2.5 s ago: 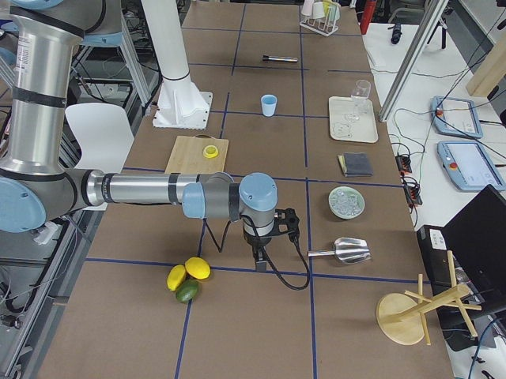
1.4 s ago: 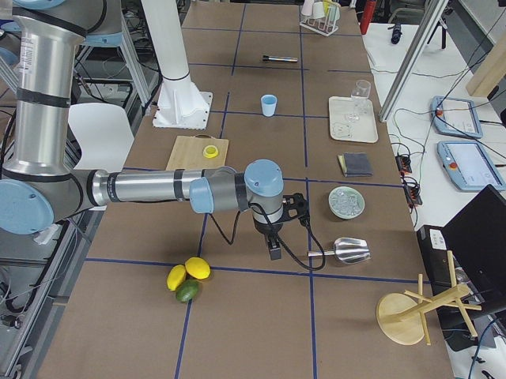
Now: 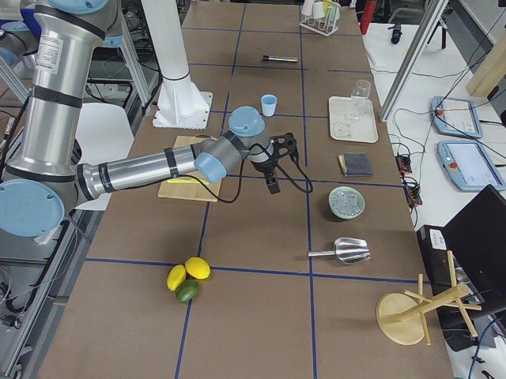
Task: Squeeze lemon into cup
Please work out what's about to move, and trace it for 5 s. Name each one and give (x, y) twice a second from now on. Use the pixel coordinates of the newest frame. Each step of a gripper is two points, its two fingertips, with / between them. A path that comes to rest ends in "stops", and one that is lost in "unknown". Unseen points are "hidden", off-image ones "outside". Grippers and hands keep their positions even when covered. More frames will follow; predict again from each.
robot's right gripper: (272, 168)/(277, 190) (253, 152)/(254, 171) (234, 144)/(233, 161) (224, 138)/(222, 152) (220, 139)/(218, 153) (218, 143)/(217, 157) (214, 143)/(213, 157) (213, 144)/(212, 158) stops

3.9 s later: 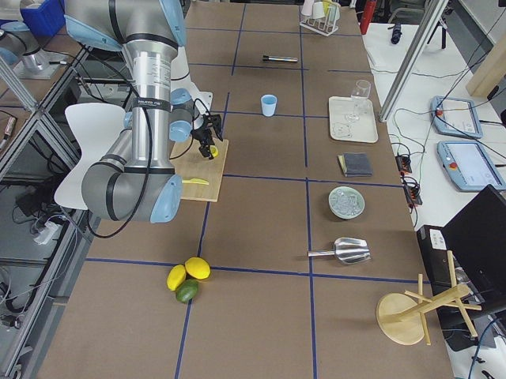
yellow lemon slice: (213, 151) (213, 151) (213, 151) (213, 151) (214, 147) (221, 136) (230, 122) (241, 109) (257, 95) (264, 93) (268, 95)
robot's right gripper: (213, 146)/(212, 159) (212, 147)/(211, 159) (212, 148)/(211, 159) (212, 148)/(211, 157) (213, 144)/(212, 153) (220, 139)/(219, 146) (228, 125)/(227, 132) (240, 104)/(239, 110) (257, 92)/(255, 98) (269, 83)/(268, 88) (270, 91)/(268, 96)

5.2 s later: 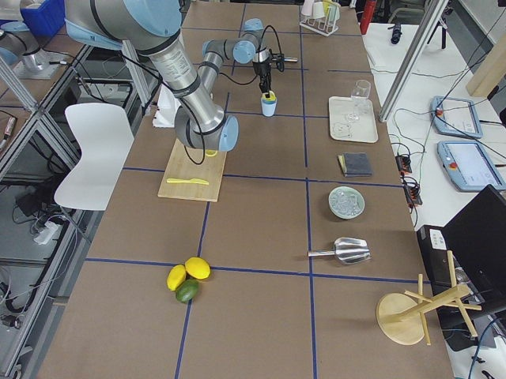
robot's left gripper: outside outside outside outside outside (298, 0)/(291, 6) (292, 23)/(290, 28) (289, 40)/(289, 44) (293, 52)/(292, 56) (290, 57)/(290, 61) (289, 58)/(288, 63)
robot's right gripper: (269, 94)/(268, 98) (269, 90)/(266, 99) (274, 89)/(273, 100) (295, 111)/(301, 124) (311, 163)/(324, 179) (290, 228)/(300, 252) (281, 242)/(288, 269) (280, 243)/(286, 270) stops

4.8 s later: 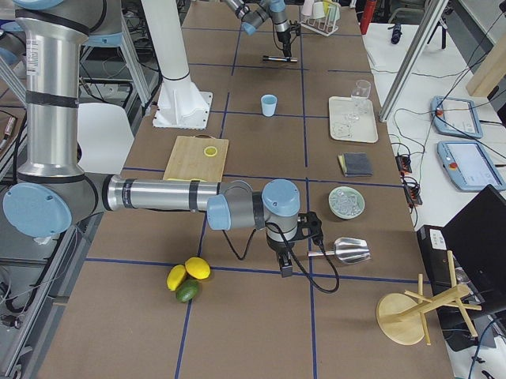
steel muddler with black tip: (280, 58) (280, 58) (280, 58) (286, 55) (297, 49) (300, 39) (291, 50) (283, 61) (279, 73) (276, 86) (274, 91)
robot's left gripper: (289, 58)/(288, 62) (288, 59)/(287, 63) (288, 60)/(287, 64) (290, 59)/(290, 61) (307, 50)/(305, 53) (309, 35)/(306, 36) (296, 40)/(292, 39) (292, 55)/(287, 56) (288, 73)/(283, 75) (284, 80)/(280, 82) (282, 88)/(278, 90)
robot's right gripper: (278, 245)/(284, 272) (278, 245)/(284, 272) (278, 245)/(284, 272) (278, 245)/(285, 272) (279, 245)/(285, 272) (278, 246)/(284, 273) (277, 248)/(283, 275) (277, 249)/(282, 276) (276, 251)/(281, 278) stops

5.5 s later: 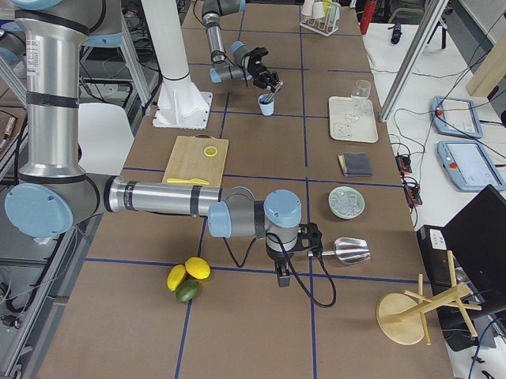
steel muddler with black tip: (272, 95) (280, 84) (289, 74) (295, 62) (299, 49) (297, 40) (290, 42) (284, 49) (278, 57) (277, 59) (276, 60)
robot's left gripper: (280, 90)/(275, 92) (285, 75)/(281, 77) (298, 65)/(294, 67) (306, 61)/(303, 64) (313, 51)/(310, 54) (307, 42)/(305, 45) (297, 43)/(296, 46) (293, 48)/(293, 50) (286, 58)/(286, 61) (283, 61)/(283, 64) (284, 59)/(283, 64)

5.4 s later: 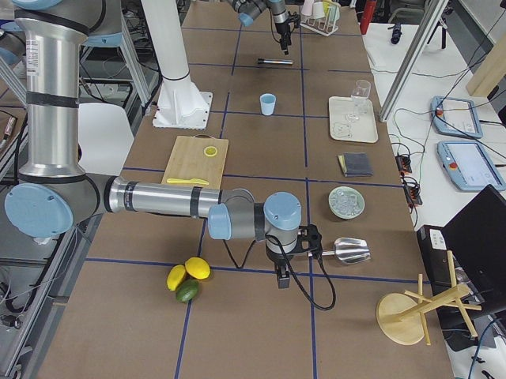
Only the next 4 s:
robot's left gripper: (290, 46)/(287, 54) outside/(302, 4) outside outside stops

